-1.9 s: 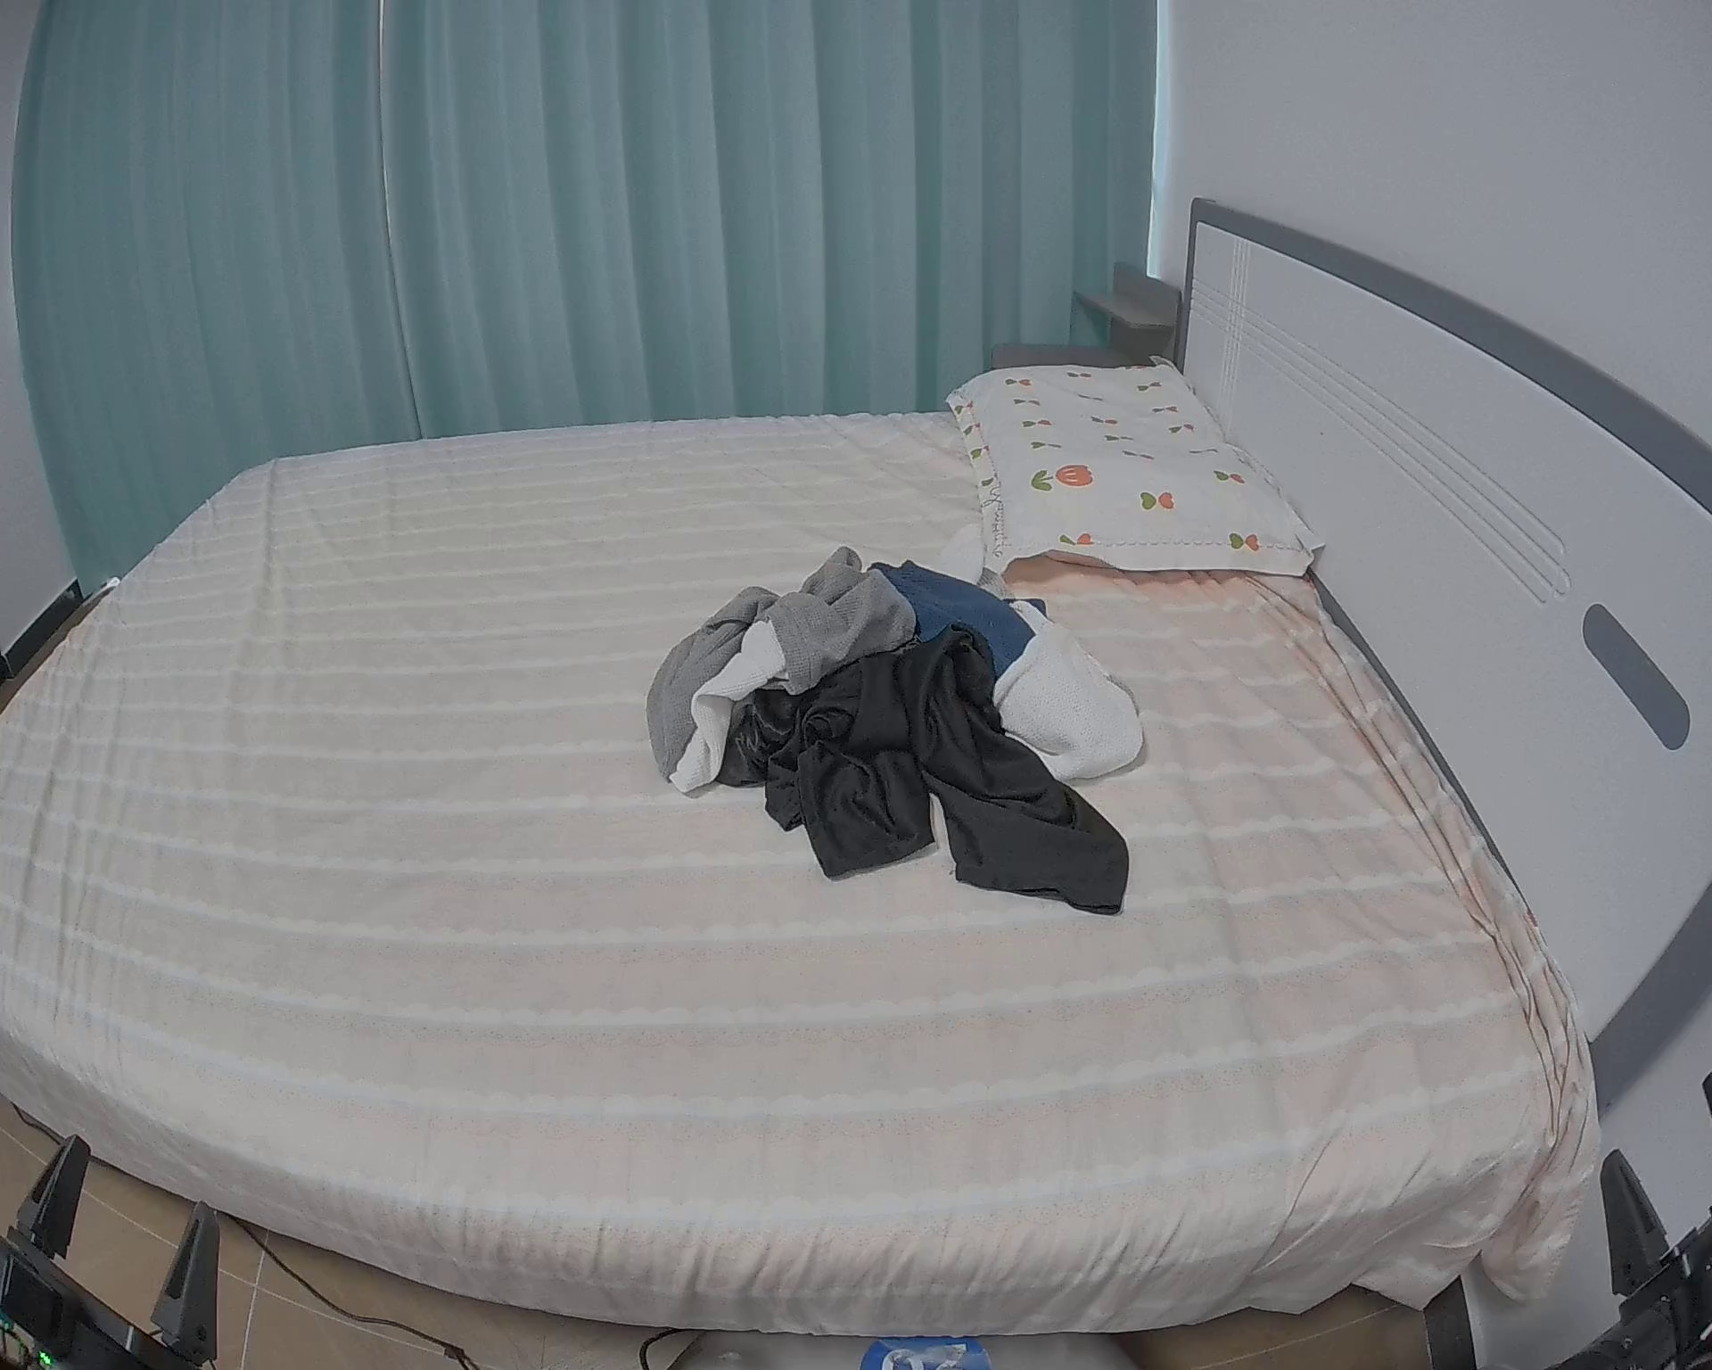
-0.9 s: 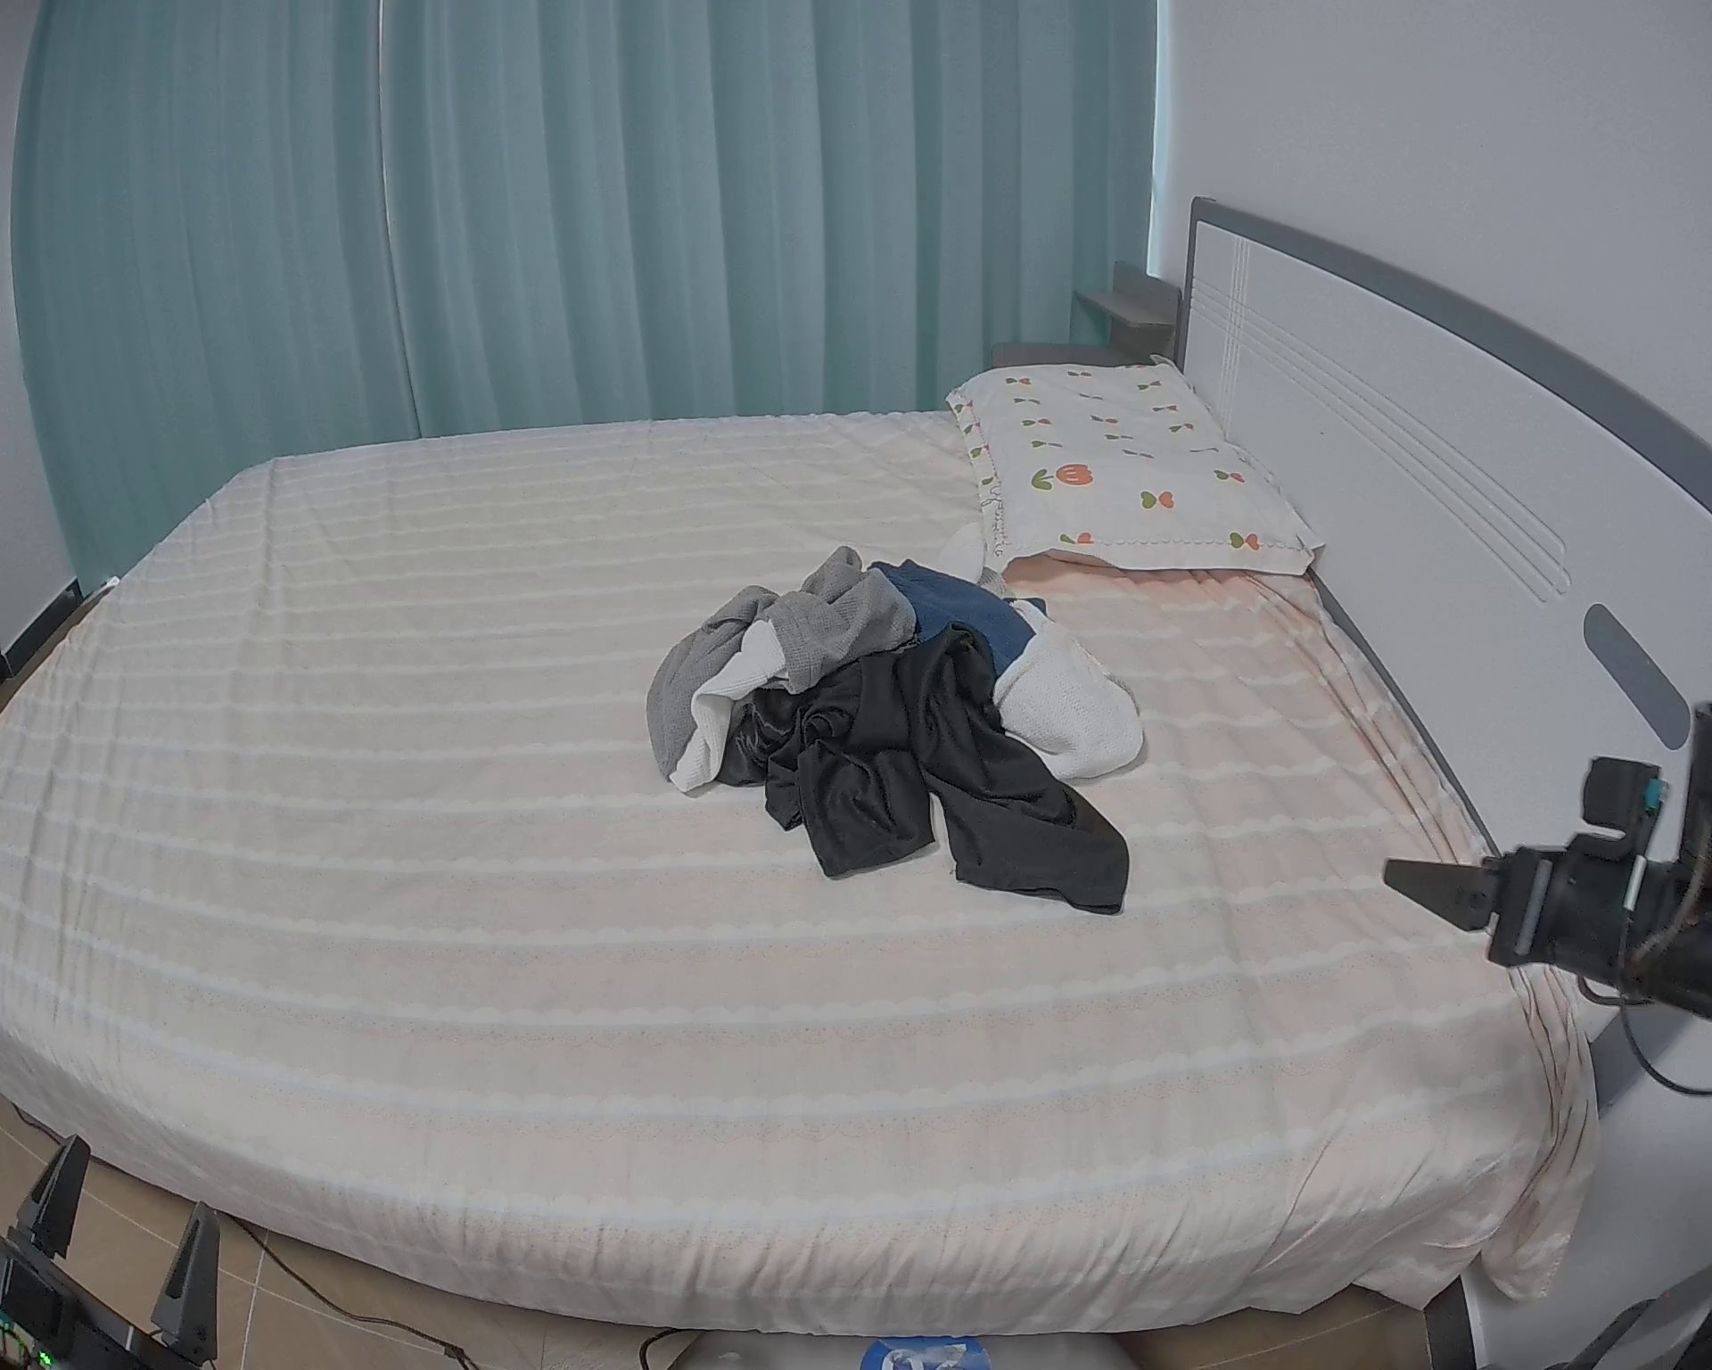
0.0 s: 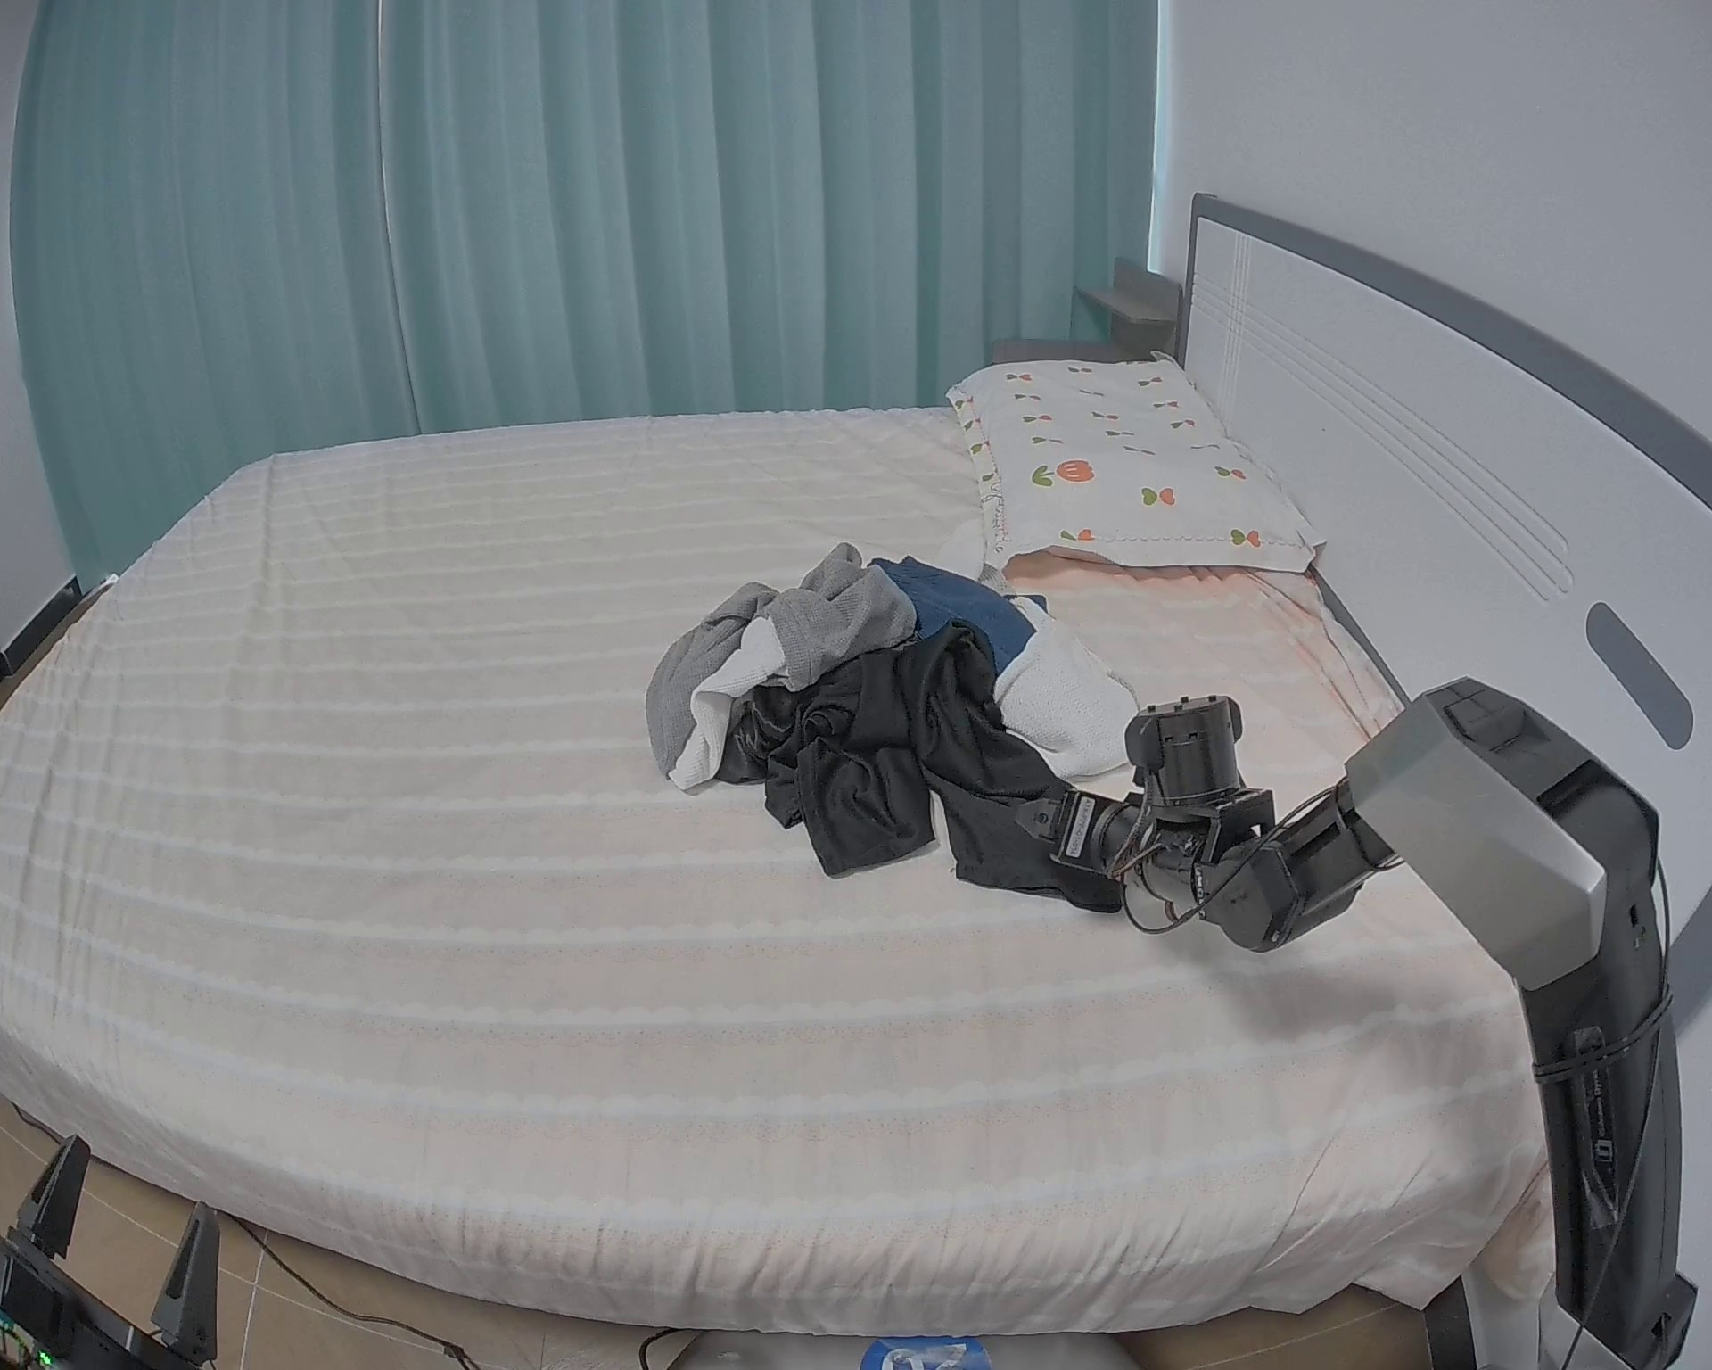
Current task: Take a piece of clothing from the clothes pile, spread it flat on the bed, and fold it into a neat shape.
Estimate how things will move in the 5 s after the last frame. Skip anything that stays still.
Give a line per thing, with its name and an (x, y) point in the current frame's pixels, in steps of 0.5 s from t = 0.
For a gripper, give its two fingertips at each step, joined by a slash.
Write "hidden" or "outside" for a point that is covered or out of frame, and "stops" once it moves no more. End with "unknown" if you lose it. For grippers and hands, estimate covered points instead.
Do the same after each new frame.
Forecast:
black T-shirt: (934, 768) (934, 768) (934, 768) (936, 771) (982, 819) (1011, 851) (1011, 854) (997, 845) (982, 837) (974, 822) (1003, 795)
robot's left gripper: (83, 1140)/(203, 1206) (83, 1140)/(203, 1206) (83, 1140)/(203, 1206) (83, 1140)/(203, 1206) (83, 1140)/(203, 1206) (45, 1096)/(156, 1177) (86, 947)/(197, 1026) (354, 893)/(493, 938) (685, 911)/(834, 932) (794, 919)/(931, 913) (782, 879)/(906, 853)
robot's right gripper: (1029, 804)/(1128, 833) (1016, 826)/(1112, 854) (1065, 860)/(1070, 862) (1104, 851)/(1110, 853) (1200, 893)/(1206, 895) (1217, 871)/(1222, 873) (1214, 875)/(1219, 877) (1230, 877)/(1235, 879) (1187, 852)/(1191, 855) (1095, 715)/(1100, 718) (1124, 529)/(1128, 534)

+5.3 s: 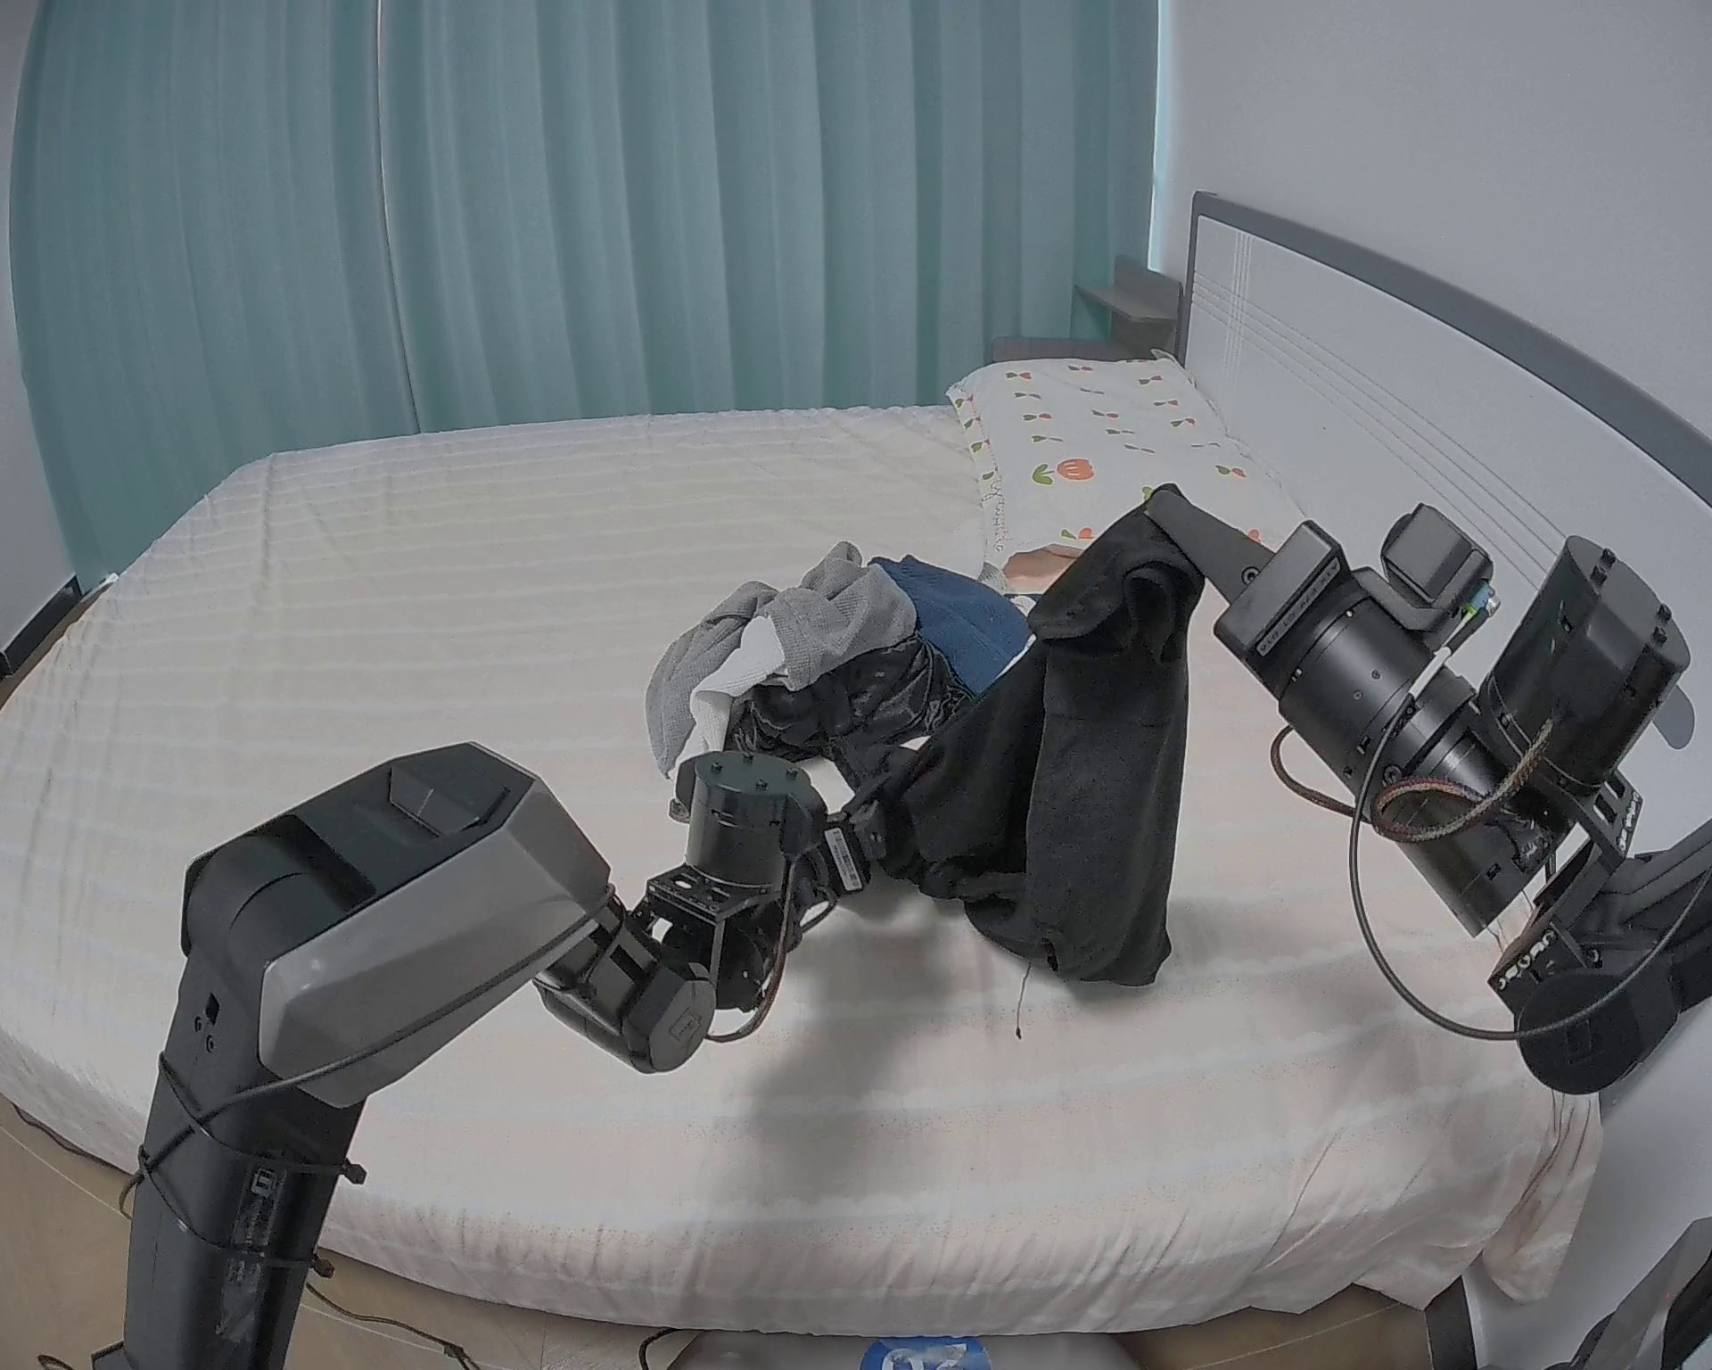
black T-shirt: (1046, 776) (1041, 803) (1045, 788) (1035, 784) (1036, 814) (1041, 851) (1008, 892) (984, 923) (976, 918) stops
robot's left gripper: (742, 835)/(857, 800) (728, 840)/(840, 804) (777, 909)/(891, 893) (793, 884)/(910, 877) (829, 856)/(846, 852) (769, 832)/(776, 827) (738, 837)/(745, 832) (713, 912)/(719, 906) (708, 937)/(714, 931) (711, 934)/(718, 928) (708, 922)/(713, 915)
robot's right gripper: (1178, 489)/(1182, 494) (1184, 533)/(1188, 538) (1182, 489)/(1187, 494) (1141, 462)/(1146, 468) (1184, 451)/(1188, 457) (1192, 574)/(1196, 579) (1164, 676)/(1168, 681) (1176, 756)/(1180, 760) (1165, 810)/(1170, 813) (1162, 823)/(1167, 826) (1156, 827)/(1160, 831)

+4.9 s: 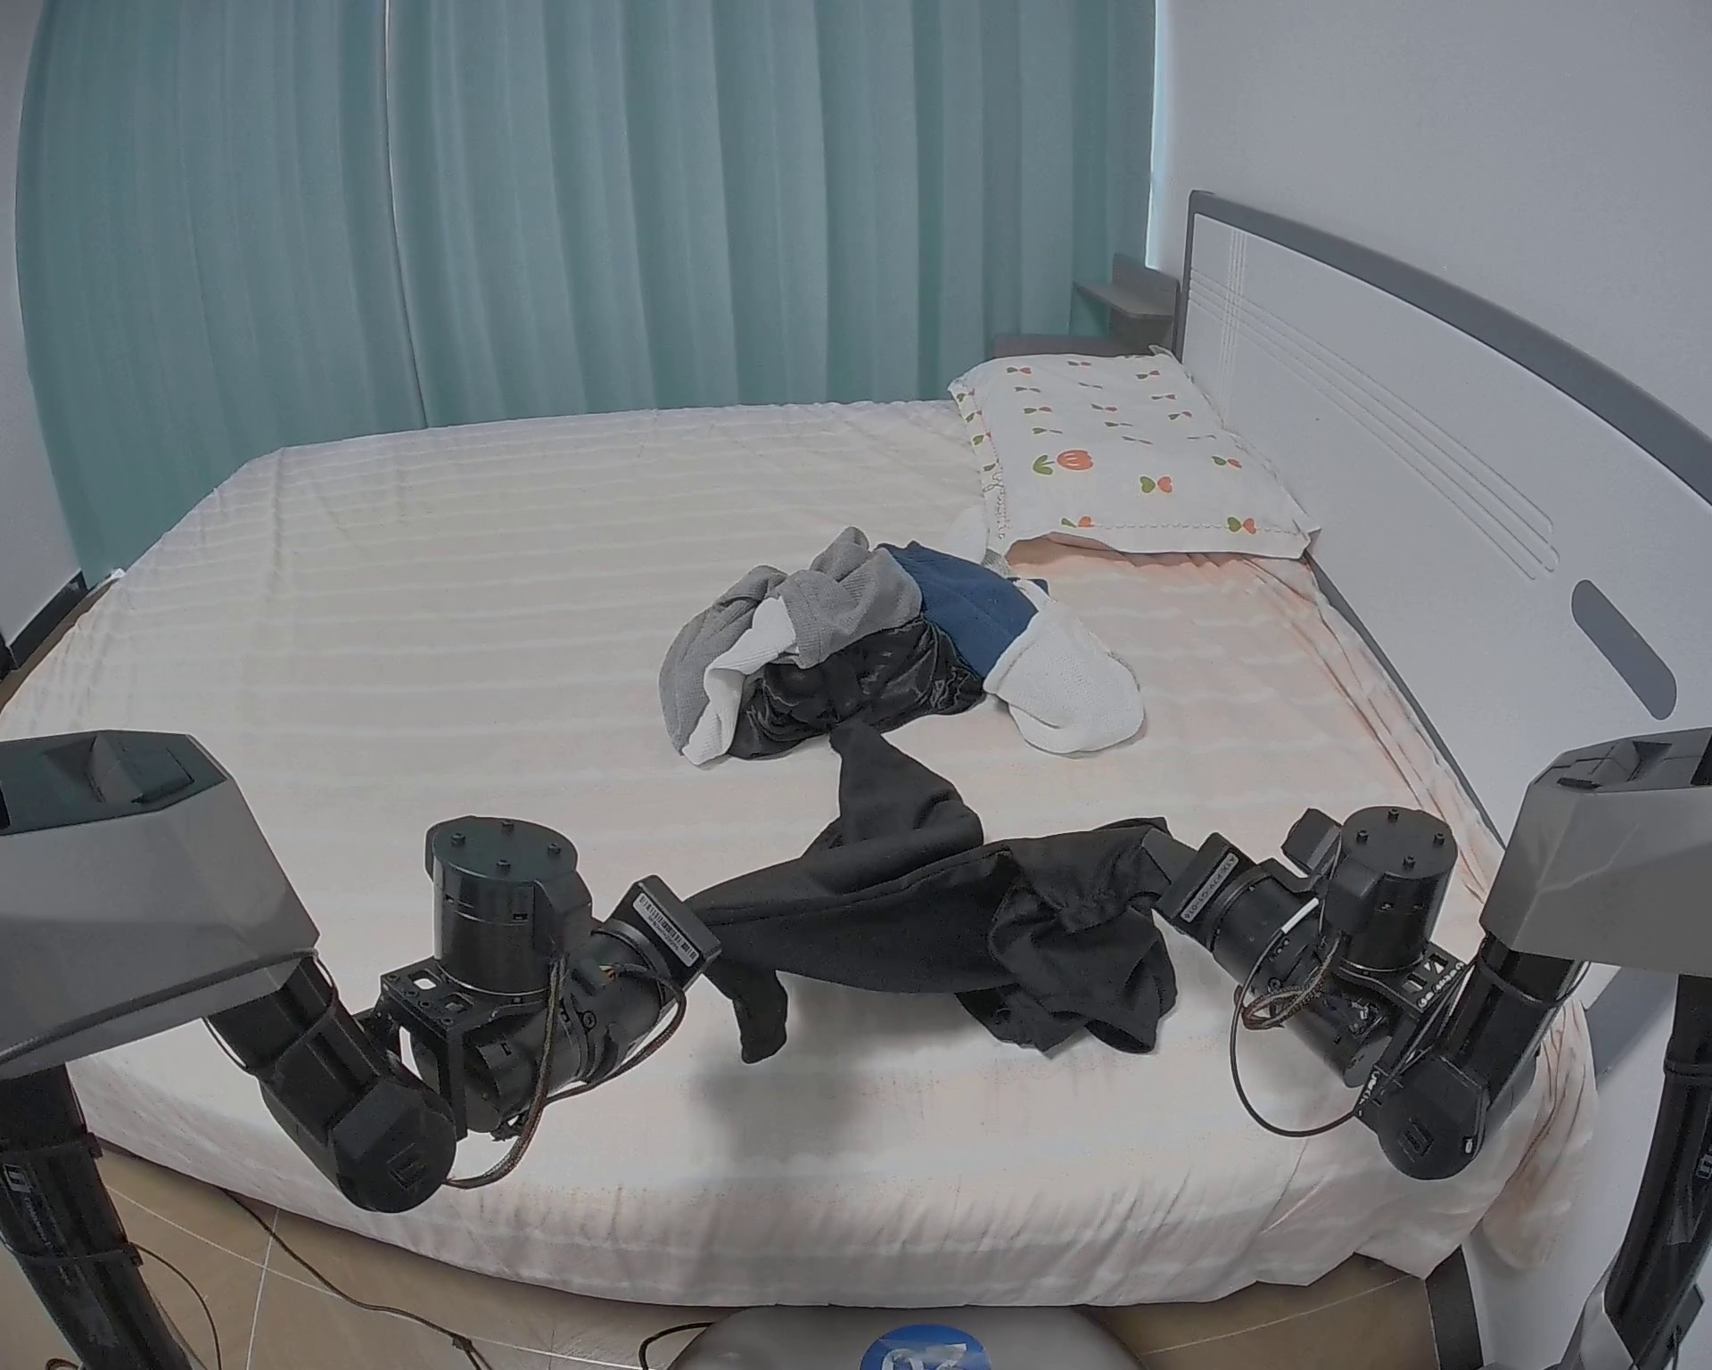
black T-shirt: (960, 910) (980, 917) (999, 924) (1011, 928) (1000, 940) (1001, 942) (999, 946) (986, 938) (988, 856) (1018, 709) (1002, 738)
robot's left gripper: (708, 923)/(714, 916) (708, 924)/(714, 918) (707, 919)/(712, 912) (678, 900)/(684, 894) (661, 921)/(666, 914) (655, 916)/(660, 909) (665, 930)/(671, 924) (667, 930)/(673, 923) (650, 870)/(656, 863) (611, 701)/(618, 692) (584, 500)/(588, 490)
robot's right gripper: (1156, 828)/(1161, 831) (1161, 809)/(1165, 813) (1168, 785)/(1172, 789) (1159, 769)/(1164, 773) (1150, 774)/(1154, 778) (1153, 767)/(1157, 771) (1142, 791)/(1146, 795) (1154, 804)/(1158, 808) (1223, 698)/(1227, 701) (1391, 310)/(1394, 317) (1412, 190)/(1415, 197)

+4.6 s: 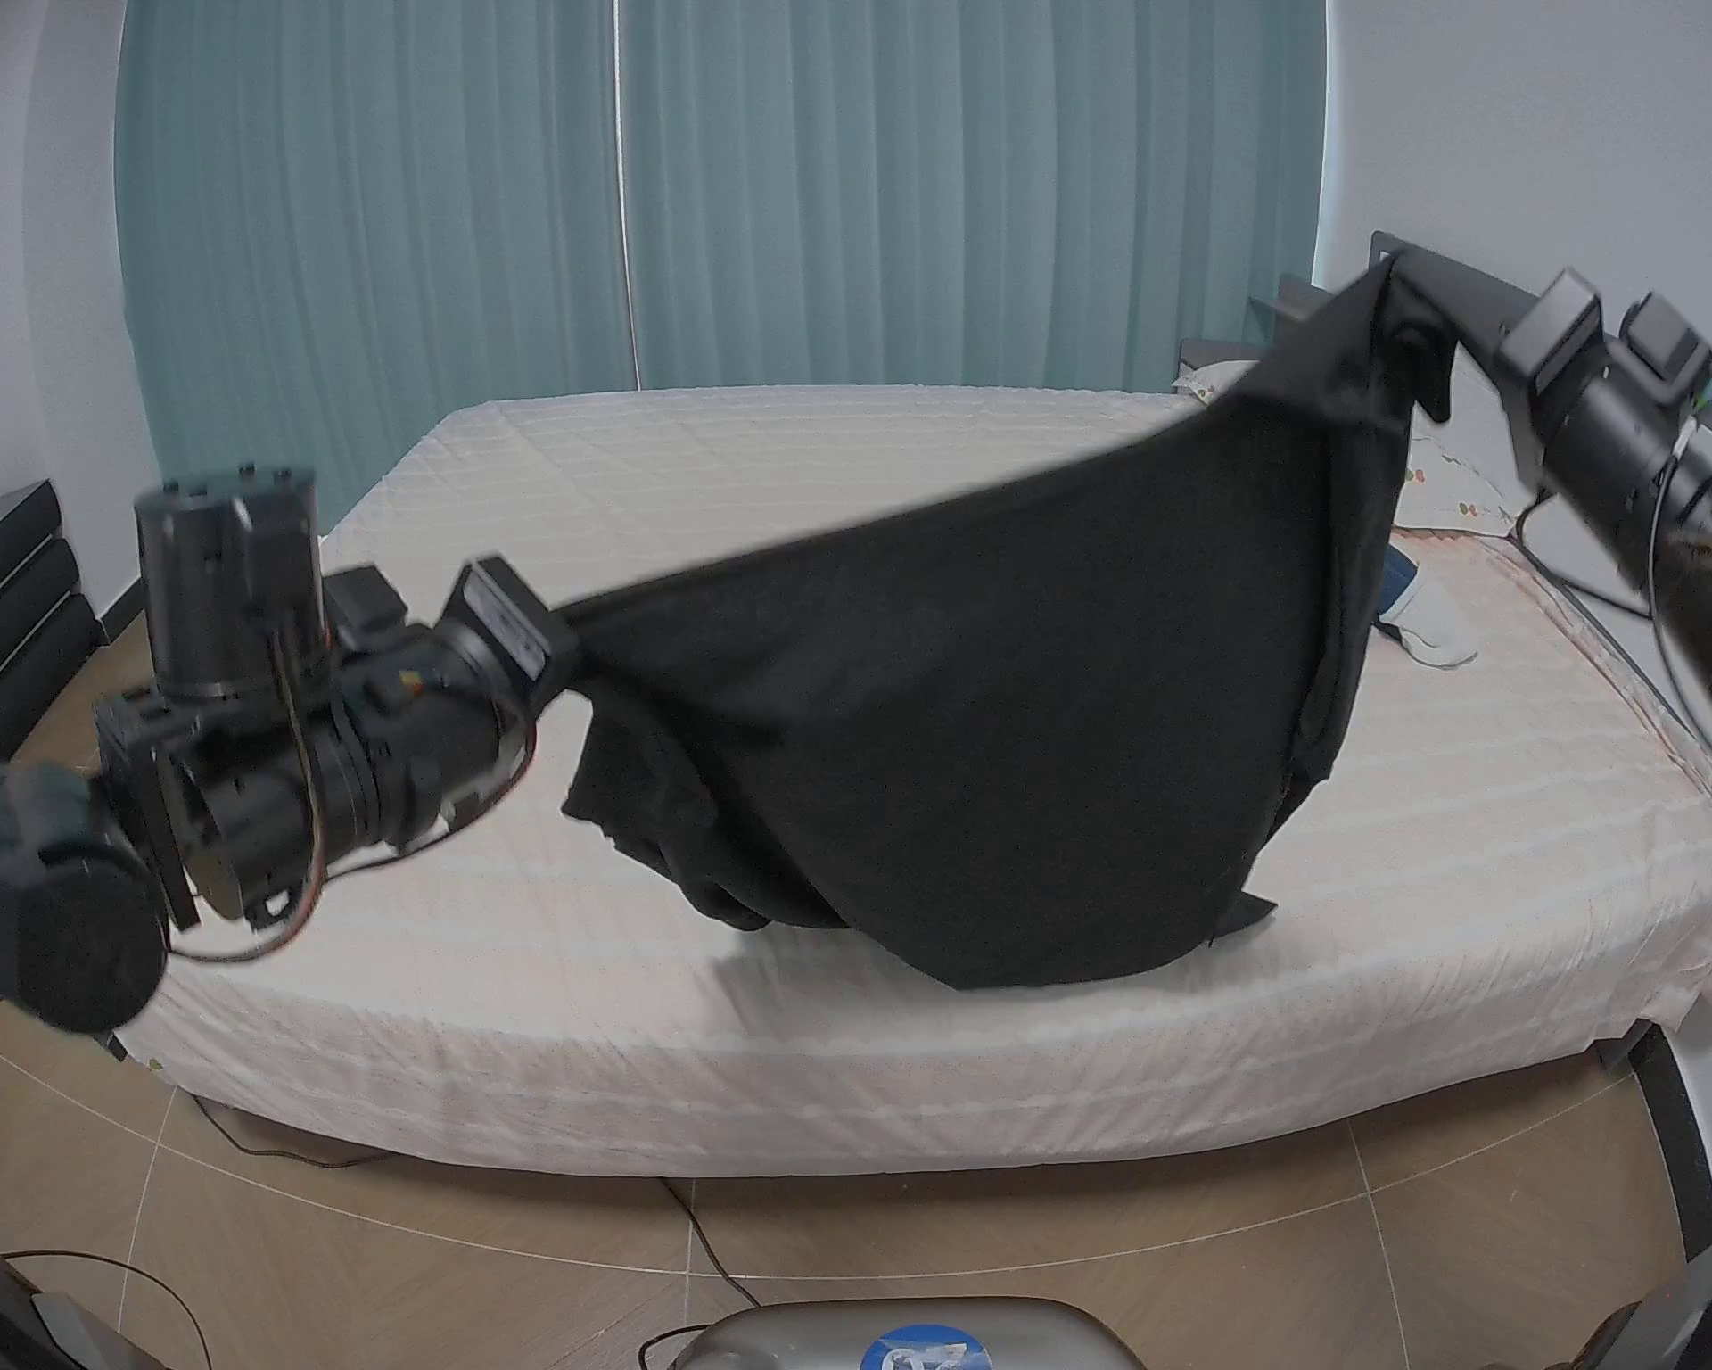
black T-shirt: (1024, 680) (996, 752) (967, 825) (942, 897) (931, 956) (931, 961) (931, 965) (931, 966) (931, 966) (922, 936) (913, 906)
robot's left gripper: (592, 607)/(598, 597) (599, 516)/(604, 506) (671, 604)/(676, 596) (699, 719)/(708, 703) (649, 827)/(719, 735) (630, 806)/(694, 707) (594, 770)/(645, 657) (591, 909)/(654, 799) (609, 1029)/(664, 915) (599, 1052)/(653, 937) (602, 1042)/(654, 926)
robot's right gripper: (1432, 216)/(1435, 224) (1392, 219)/(1396, 225) (1309, 372)/(1314, 376) (1252, 547)/(1263, 555) (1184, 689)/(1269, 734) (1189, 784)/(1268, 832) (1203, 854)/(1275, 902) (1214, 915)/(1284, 966) (1228, 947)/(1280, 1014) (1226, 986)/(1275, 1053) (1222, 987)/(1273, 1054)

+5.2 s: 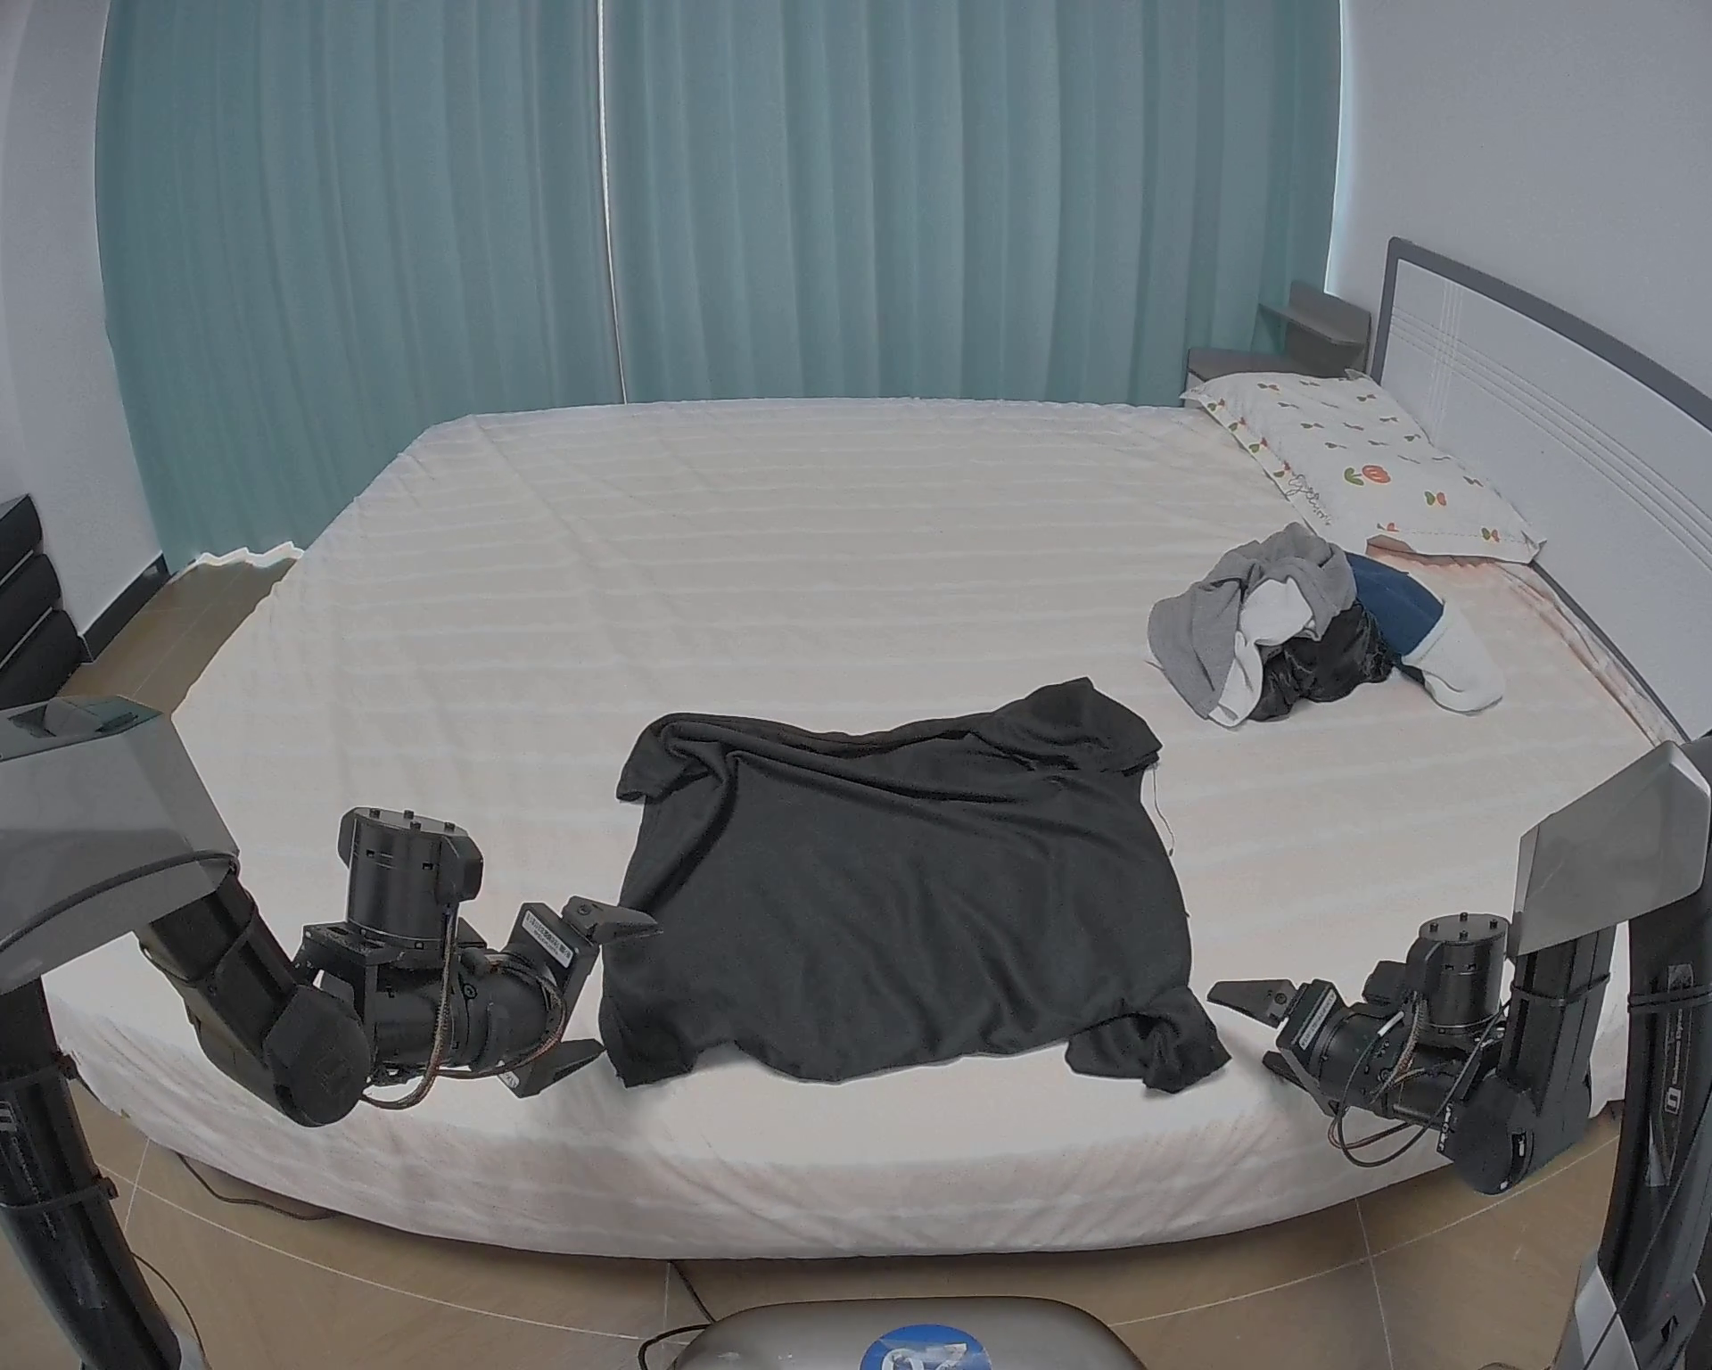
black T-shirt: (909, 894) (862, 876) (817, 872) (788, 917) (791, 934) (825, 935) (844, 940) (859, 945) (859, 942) (837, 940) (824, 937)
robot's left gripper: (603, 1042)/(654, 926) (580, 1025)/(631, 911) (565, 1017)/(612, 902) (564, 1009)/(609, 894) (560, 1009)/(603, 892) (553, 1011)/(595, 894) (538, 1059)/(612, 968) (531, 1101)/(622, 1031) (565, 1075)/(571, 1071) (506, 1033)/(512, 1028) (473, 994)/(479, 989)
robot's right gripper: (1223, 982)/(1273, 1049) (1222, 974)/(1272, 1042) (1213, 975)/(1265, 1041) (1210, 978)/(1263, 1043) (1209, 980)/(1261, 1045) (1204, 986)/(1257, 1050) (1200, 990)/(1254, 1053) (1187, 1005)/(1246, 1066) (1180, 1010)/(1241, 1070) (1128, 1043)/(1198, 1093) (1140, 1071)/(1159, 1084)

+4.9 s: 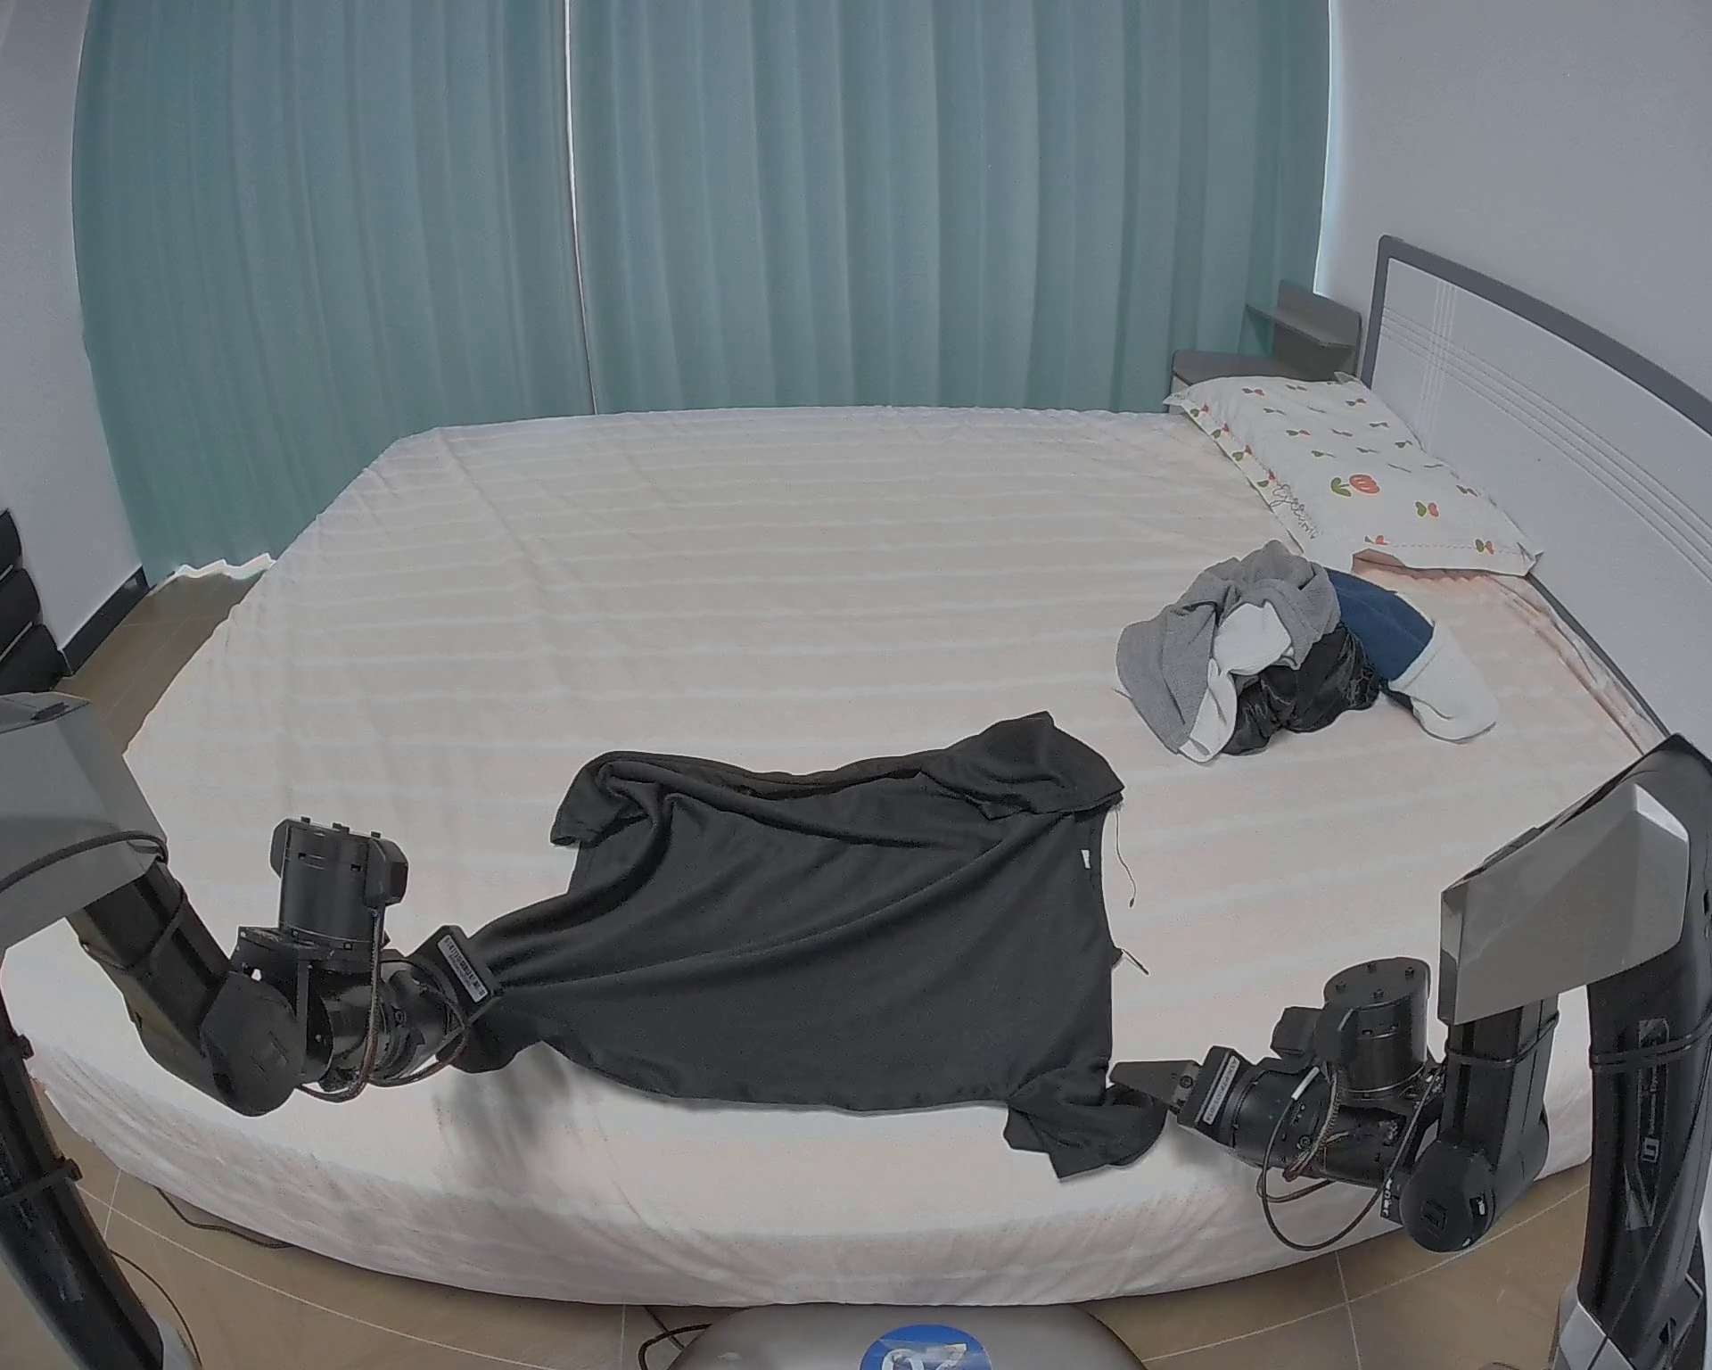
black T-shirt: (824, 937) (824, 939) (826, 964) (820, 995) (816, 1009) stops
robot's left gripper: (476, 995)/(481, 990) (472, 1005)/(478, 1000) (460, 1054)/(466, 1051) (449, 1163)/(458, 1161) (424, 1123)/(534, 1079) (467, 1074)/(545, 985) (477, 1084)/(551, 994) stops
robot's right gripper: (1124, 1061)/(1172, 1092) (1197, 1057)/(1200, 1060) (1267, 1141)/(1272, 1143) (1277, 1179)/(1288, 1179) (1192, 1050)/(1282, 1094) (1141, 919)/(1211, 990) (1106, 909)/(1169, 975) (1142, 962)/(1146, 965) (1224, 938)/(1227, 942) (1180, 896)/(1236, 971) (1152, 944)/(1169, 962)

